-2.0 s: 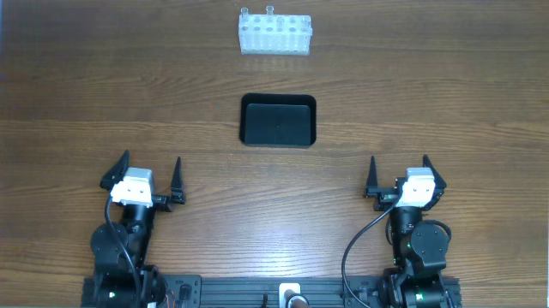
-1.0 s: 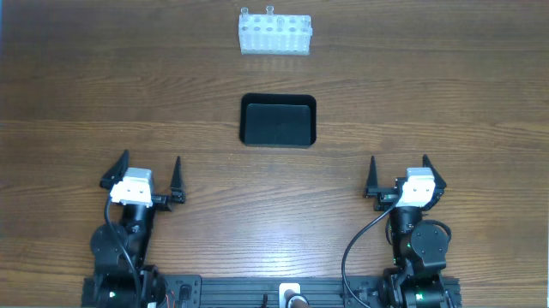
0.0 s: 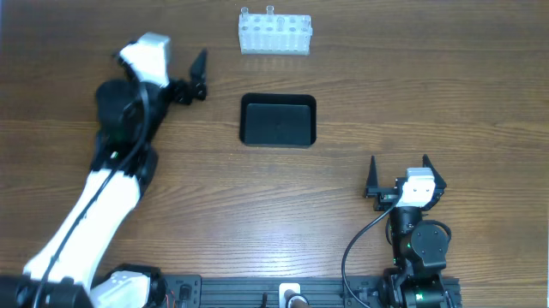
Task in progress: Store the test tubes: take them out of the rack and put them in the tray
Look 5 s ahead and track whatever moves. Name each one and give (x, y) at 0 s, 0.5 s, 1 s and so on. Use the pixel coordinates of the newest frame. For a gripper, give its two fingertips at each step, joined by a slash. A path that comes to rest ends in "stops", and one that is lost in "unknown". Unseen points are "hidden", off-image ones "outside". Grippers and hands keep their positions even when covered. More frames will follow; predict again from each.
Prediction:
robot's left gripper: (157, 38)/(205, 50) (198, 15)/(241, 19) (209, 15)/(250, 16) (221, 8)/(260, 9) (220, 5)/(259, 4) (225, 5)/(258, 3) (236, 6)/(259, 5) (240, 8)/(255, 8) (243, 8)/(252, 7) stops

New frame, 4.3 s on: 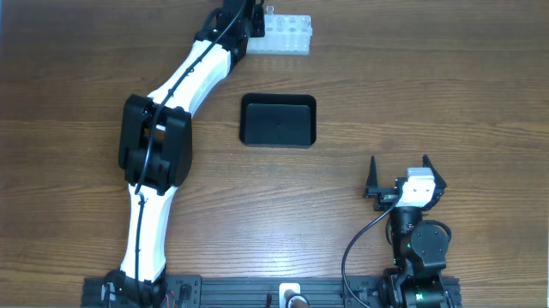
clear test tube: hidden hidden hidden hidden (265, 92) (261, 107) (257, 119) (254, 119) (253, 122) stops
robot's left gripper: (244, 7)/(251, 7) (245, 7)/(249, 7) (244, 7)/(248, 7) outside (258, 50)/(263, 49) (259, 87)/(263, 86) (257, 99)/(262, 99) (254, 100)/(258, 99) (252, 106)/(260, 105) (252, 100)/(265, 99) (255, 5)/(274, 3)

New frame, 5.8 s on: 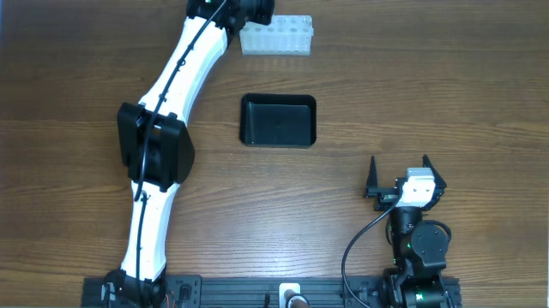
clear test tube: (271, 26) (271, 26) (271, 26) (271, 26) (271, 26) (271, 26) (269, 23) hidden (263, 74) (261, 96) (262, 110)
robot's left gripper: outside (262, 5)/(277, 9) (263, 2)/(279, 6) (267, 5)/(277, 8) (271, 6)/(277, 8) (272, 6)/(276, 8) (272, 7)/(276, 8) outside (259, 37)/(264, 37) (263, 73)/(268, 73) (263, 90)/(267, 90)

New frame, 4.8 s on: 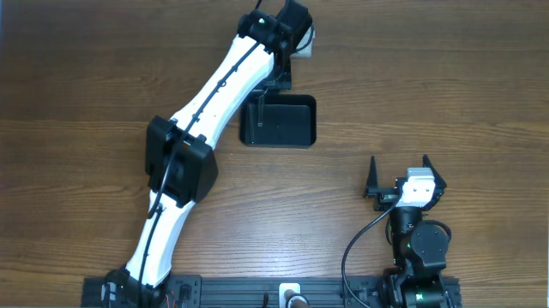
clear test tube: (261, 107) (264, 114) (265, 122) (263, 123) (259, 123) stops
robot's left gripper: (261, 86)/(266, 86) (264, 93)/(269, 93) (266, 103)/(270, 103) (262, 105)/(274, 105) (257, 46)/(283, 43) outside outside (121, 79)/(173, 84) (127, 143)/(174, 147) (127, 152)/(174, 155) (132, 153)/(177, 157)

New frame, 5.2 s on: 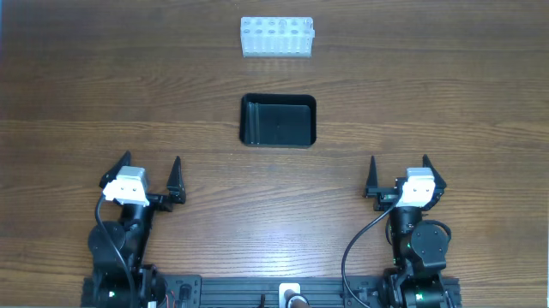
robot's right gripper: (374, 157)/(422, 155) (374, 157)/(422, 155) (376, 153)/(426, 152) (381, 149)/(431, 148) (378, 98)/(429, 98) (292, 45)/(336, 38) (251, 34)/(293, 28) (249, 25)/(289, 23) (257, 20)/(296, 20) (262, 20)/(297, 21) (272, 22)/(294, 22)

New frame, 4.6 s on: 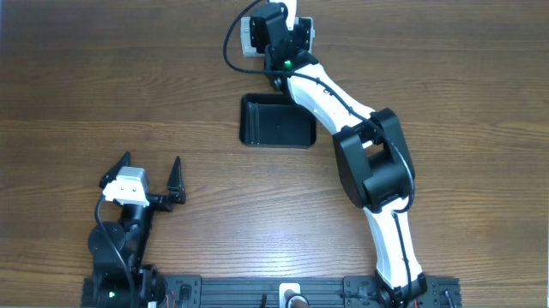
clear test tube: hidden hidden hidden hidden hidden hidden hidden hidden (286, 96) (283, 103) (282, 109)
robot's right gripper: (265, 20)/(299, 20) (274, 22)/(293, 22) (276, 22)/(290, 22) (279, 23)/(288, 23) (281, 23)/(286, 23) (281, 23)/(285, 22) outside (293, 8)/(299, 8) (283, 80)/(286, 80) (282, 82)/(284, 82) (279, 91)/(282, 90)

